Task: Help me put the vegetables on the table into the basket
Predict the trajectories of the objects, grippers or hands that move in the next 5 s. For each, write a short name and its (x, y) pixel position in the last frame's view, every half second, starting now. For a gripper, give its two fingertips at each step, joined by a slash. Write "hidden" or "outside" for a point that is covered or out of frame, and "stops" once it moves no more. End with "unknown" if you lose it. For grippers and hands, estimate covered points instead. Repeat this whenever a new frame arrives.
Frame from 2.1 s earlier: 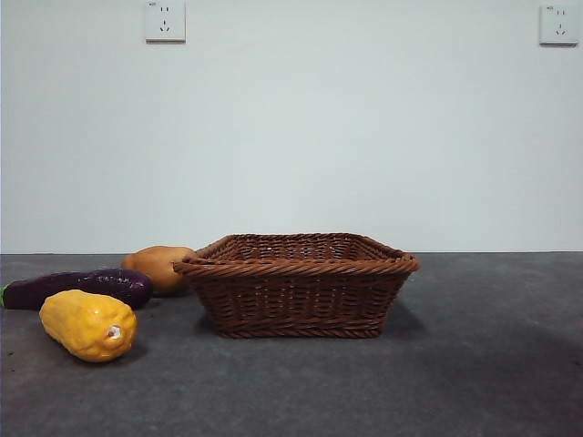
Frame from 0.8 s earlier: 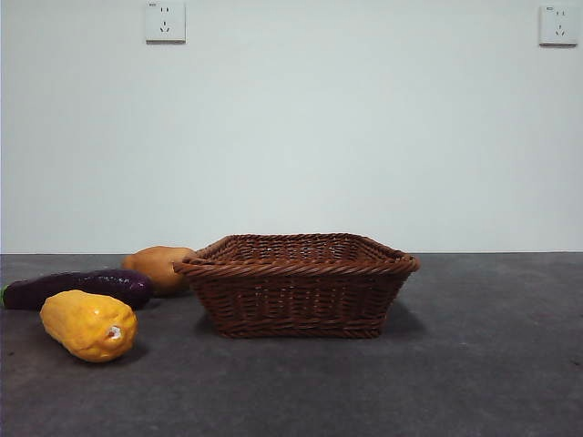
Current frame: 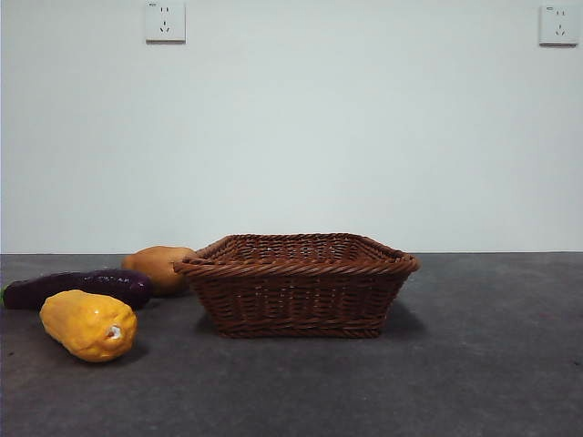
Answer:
brown wicker basket: (297, 284) (297, 284) (297, 284) (297, 284) (313, 272) (383, 157) (461, 14) (466, 17) (466, 35) (441, 103) (382, 188)
yellow papaya: (88, 325) (88, 325) (88, 325) (88, 325) (88, 325) (88, 325) (88, 325) (87, 326) (84, 269) (118, 54) (268, 34)
left gripper: outside outside outside outside (0, 55)/(51, 15) (5, 158)/(86, 119) (12, 307)/(134, 269) (22, 340)/(133, 316) (69, 262)/(123, 259) (69, 51)/(130, 51) outside
right gripper: outside (567, 8)/(580, 48) (360, 148)/(429, 181) (357, 239)/(386, 250) (364, 239)/(372, 240) outside outside outside outside (466, 62)/(477, 63) (408, 141)/(418, 142)

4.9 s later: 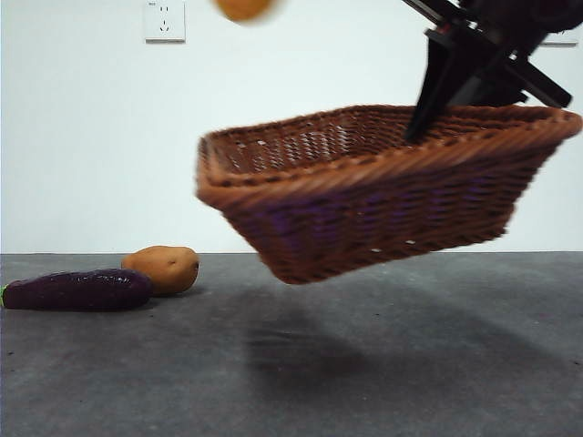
brown wicker basket: (382, 187) (382, 193) (385, 195) (400, 95) (415, 19) (420, 5) (421, 5) (425, 12) (447, 65) (425, 171) (400, 175)
yellow papaya: (245, 0) (354, 162) (351, 180) hidden hidden hidden hidden hidden (444, 49) (399, 160) (374, 164)
brown potato: (160, 270) (160, 270) (160, 270) (160, 270) (160, 270) (160, 270) (155, 270) (153, 245) (145, 110) (148, 6) (307, 133)
left gripper: outside (331, 169)/(384, 148) (240, 105)/(321, 26) (151, 121)/(208, 96) (163, 214)/(180, 211) (186, 265)/(190, 259) (181, 286)/(182, 276) (179, 264)/(180, 253) (174, 139)/(178, 130) outside (301, 146)/(384, 146)
right gripper: (408, 141)/(419, 142) (405, 142)/(416, 143) (408, 143)/(419, 144) (426, 41)/(437, 42) outside outside outside outside outside (447, 128)/(458, 130) (420, 121)/(431, 123)

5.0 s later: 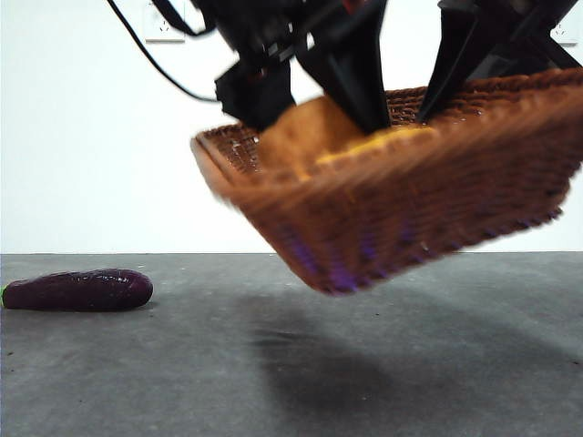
brown wicker basket: (399, 175) (401, 174) (396, 170) (411, 124) (436, 130) (438, 132) (444, 139) (430, 177) (394, 227) (350, 219) (361, 200)
yellow papaya: (373, 164) hidden (373, 167) (400, 116) hidden (405, 126) (408, 132) hidden hidden (338, 206) (349, 190)
brown potato: (314, 139) (328, 136) (323, 131) (347, 83) (381, 86) (380, 90) (386, 98) (368, 133) (324, 174) (276, 156) (289, 145)
purple eggplant: (77, 290) (77, 290) (77, 290) (77, 290) (77, 290) (77, 290) (71, 287) (102, 179) (158, 20) hidden hidden
left gripper: (301, 146)/(384, 146) (271, 159)/(406, 147) (149, 23)/(205, 9) (78, 150)/(101, 154) (113, 263)/(120, 260) (115, 290)/(120, 283) (109, 294)/(114, 286) (140, 179)/(146, 170) (211, 36)/(220, 27) (294, 161)/(307, 150) (293, 157)/(307, 139)
right gripper: (419, 121)/(430, 123) (422, 126)/(433, 128) (415, 120)/(426, 121) (439, 74)/(450, 76) (458, 80)/(469, 82) (457, 85)/(468, 87) (460, 94)/(471, 96) (444, 126)/(456, 128) (409, 163)/(421, 165) (370, 148)/(383, 151) (381, 134)/(394, 137)

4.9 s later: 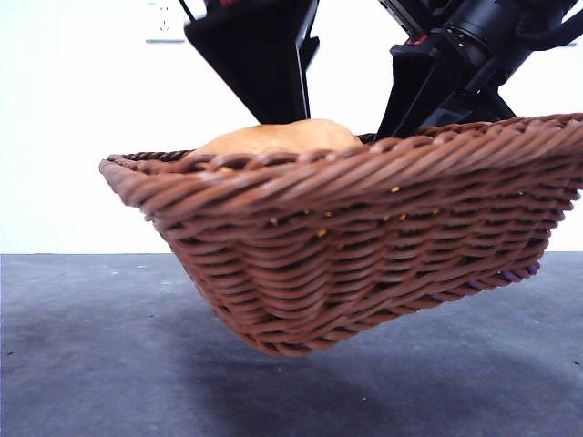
brown wicker basket: (353, 223) (395, 111) (472, 167) (497, 249) (502, 290) stops
yellow papaya: (341, 212) (382, 104) hidden hidden hidden hidden hidden hidden hidden hidden hidden
brown potato: (278, 163) (331, 73) (433, 141) (468, 224) (479, 261) stops
right gripper: (372, 152)/(384, 155) (419, 66)/(430, 68) (506, 130)/(516, 132) (538, 218)/(547, 220) (553, 271)/(569, 274) (536, 217)/(581, 233) (549, 41)/(581, 68) outside outside outside outside

